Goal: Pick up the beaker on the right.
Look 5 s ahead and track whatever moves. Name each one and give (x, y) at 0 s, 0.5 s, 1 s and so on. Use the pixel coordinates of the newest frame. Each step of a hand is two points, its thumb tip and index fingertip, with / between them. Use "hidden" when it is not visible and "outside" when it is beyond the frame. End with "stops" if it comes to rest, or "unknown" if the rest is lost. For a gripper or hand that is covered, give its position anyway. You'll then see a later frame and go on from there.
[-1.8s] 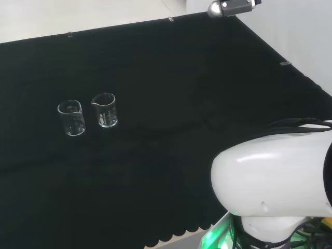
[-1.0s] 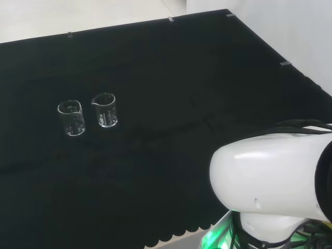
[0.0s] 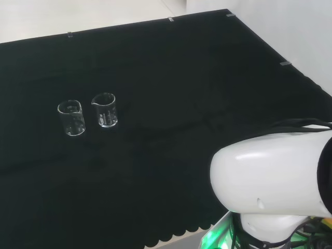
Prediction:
five-fingered robot hand: outside outside outside outside outside outside outside (150, 4)/(160, 0) (150, 12)/(160, 0) (150, 20)/(160, 0) (149, 27)/(159, 2)

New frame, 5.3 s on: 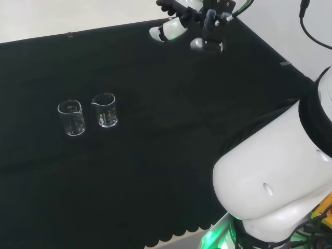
five-fingered robot hand: (150, 31)/(158, 3) (152, 34)/(159, 7) (151, 40)/(158, 13) (153, 40)/(160, 14) (148, 42)/(155, 16) (145, 48)/(151, 23) (141, 56)/(146, 30) (135, 62)/(139, 35) (132, 66)/(135, 38) (129, 70)/(132, 43) (126, 74)/(129, 47)

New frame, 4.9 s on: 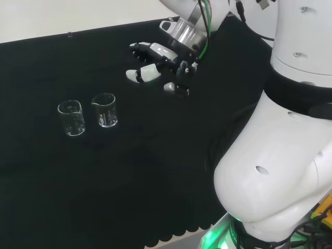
five-fingered robot hand: (127, 73)/(130, 46) (122, 78)/(123, 51) (124, 80)/(125, 53) (124, 86)/(125, 57) (124, 91)/(124, 62) (125, 99)/(125, 70) (121, 105)/(121, 77) (115, 107)/(116, 79) (115, 108)/(117, 82) (116, 110)/(118, 84) (114, 112)/(117, 86)

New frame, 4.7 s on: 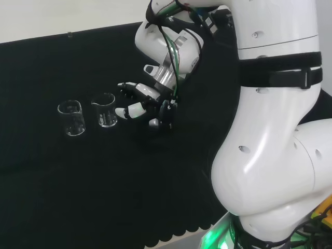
clear glass beaker: (105, 110) (105, 110) (105, 110) (105, 110) (105, 110) (103, 111) (101, 112) (100, 113) (102, 112) (107, 107) (108, 101)
five-fingered robot hand: (116, 110)/(118, 85) (113, 113)/(116, 87) (110, 114)/(113, 88) (106, 114)/(108, 88) (102, 115)/(104, 89) (98, 117)/(100, 92) (94, 118)/(96, 94) (94, 118)/(98, 100) (95, 117)/(100, 102) (100, 112)/(106, 96) (101, 106)/(107, 89)

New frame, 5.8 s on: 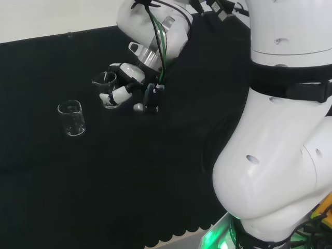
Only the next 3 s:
clear glass beaker: (107, 90) (104, 89) (106, 84) (103, 83) (103, 81) stops
five-fingered robot hand: (101, 95)/(105, 77) (96, 94)/(101, 76) (99, 89)/(103, 71) (96, 88)/(100, 69) (96, 87)/(101, 67) (99, 86)/(103, 66) (99, 86)/(103, 66)

